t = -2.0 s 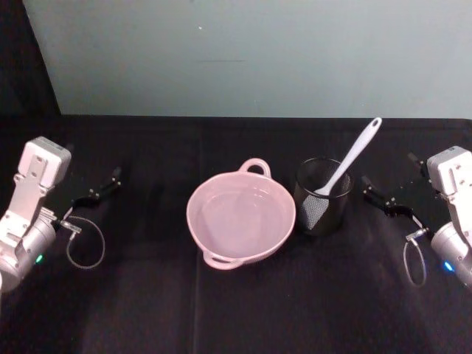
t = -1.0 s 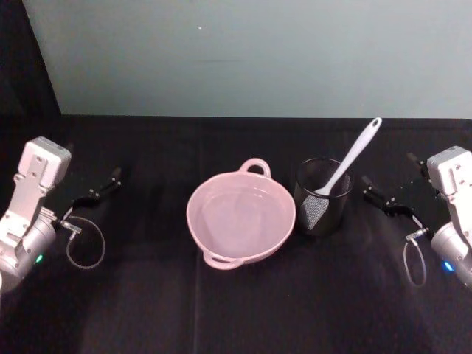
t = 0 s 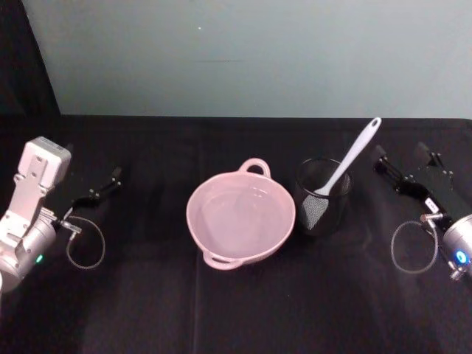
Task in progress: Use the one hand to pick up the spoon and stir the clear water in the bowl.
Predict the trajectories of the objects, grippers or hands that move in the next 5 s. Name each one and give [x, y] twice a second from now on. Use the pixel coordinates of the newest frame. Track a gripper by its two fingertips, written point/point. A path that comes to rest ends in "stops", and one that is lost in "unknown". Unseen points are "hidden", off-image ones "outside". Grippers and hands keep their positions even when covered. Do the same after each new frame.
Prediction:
white silicone spatula spoon: [339, 174] [339, 174] [339, 174] [339, 174] [339, 170] [339, 163] [335, 140] [332, 122] [331, 120] [324, 119] [287, 125]
robot's right gripper: [375, 152]/[416, 147] [366, 128]/[394, 138] [354, 121]/[378, 135] [354, 121]/[369, 131] [364, 126]/[368, 129] [366, 113]/[370, 113] [352, 88]/[357, 87] [333, 60]/[338, 57] [332, 58]/[337, 56] [333, 58]/[338, 56] [300, 62]/[305, 59]

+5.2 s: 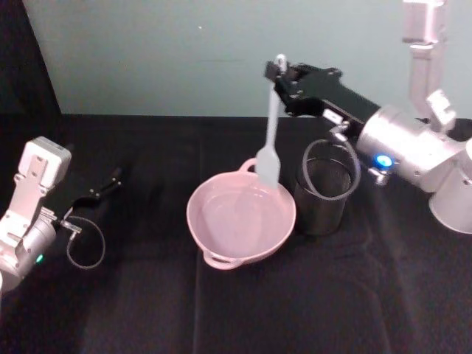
white silicone spatula spoon: [272, 127] [244, 152] [223, 176] [224, 167] [229, 164] [240, 173] [237, 174] [223, 166] [245, 164] [240, 171] [221, 178]
robot's right gripper: [268, 70]/[273, 67] [224, 101]/[229, 98] [212, 129]/[216, 126] [204, 125]/[209, 122] [230, 110]/[235, 107] [251, 122]/[255, 119] [222, 132]/[227, 129] [212, 117]/[216, 114] [239, 110]/[244, 107] [239, 130]/[244, 127] [207, 134]/[212, 131]

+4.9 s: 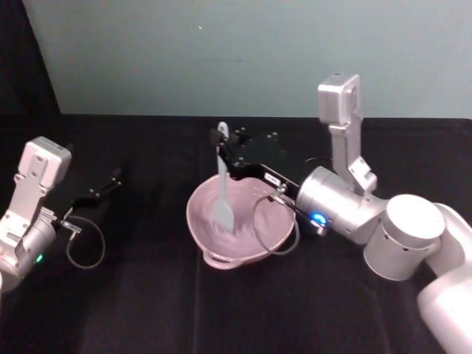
white silicone spatula spoon: [223, 181] [216, 165] [242, 160] [254, 173] [236, 183] [242, 171] [245, 164] [239, 179] [215, 176] [220, 162] [244, 160]
robot's right gripper: [212, 135]/[217, 132] [206, 119]/[211, 116] [236, 111]/[241, 108] [251, 128]/[256, 125] [218, 136]/[223, 133] [216, 118]/[220, 115] [242, 117]/[247, 114] [233, 135]/[238, 132] [199, 132]/[204, 129] [208, 115]/[212, 112] [235, 112]/[240, 110]

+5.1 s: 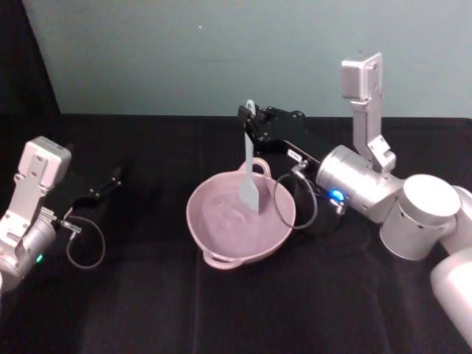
white silicone spatula spoon: [249, 160] [240, 181] [210, 179] [229, 159] [253, 163] [251, 173] [249, 159] [270, 126] [291, 92] [322, 102] [326, 132]
robot's right gripper: [241, 113]/[246, 111] [231, 134]/[235, 131] [199, 132]/[204, 129] [218, 113]/[222, 110] [250, 113]/[255, 110] [238, 129]/[243, 125] [232, 120]/[237, 117] [240, 68]/[246, 65] [287, 30]/[292, 26] [334, 44]/[339, 42] [338, 85]/[343, 84]

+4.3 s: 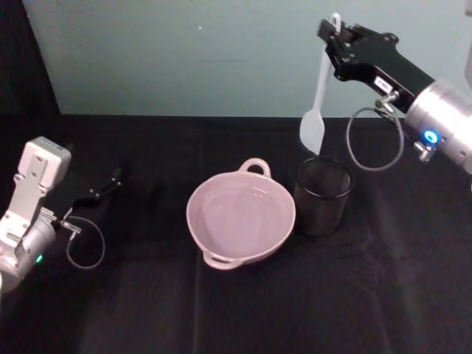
white silicone spatula spoon: [321, 90] [324, 120] [328, 150] [330, 162] [330, 169] [333, 172] [340, 177] stops
robot's right gripper: [322, 29]/[328, 26] [337, 72]/[342, 71] [344, 96]/[349, 96] [351, 108]/[355, 109] [352, 118]/[356, 119] [352, 123]/[358, 124] [350, 128]/[372, 132] [354, 153]/[385, 159] [373, 174]/[405, 180] [385, 175]/[424, 173] [363, 165]/[404, 148]

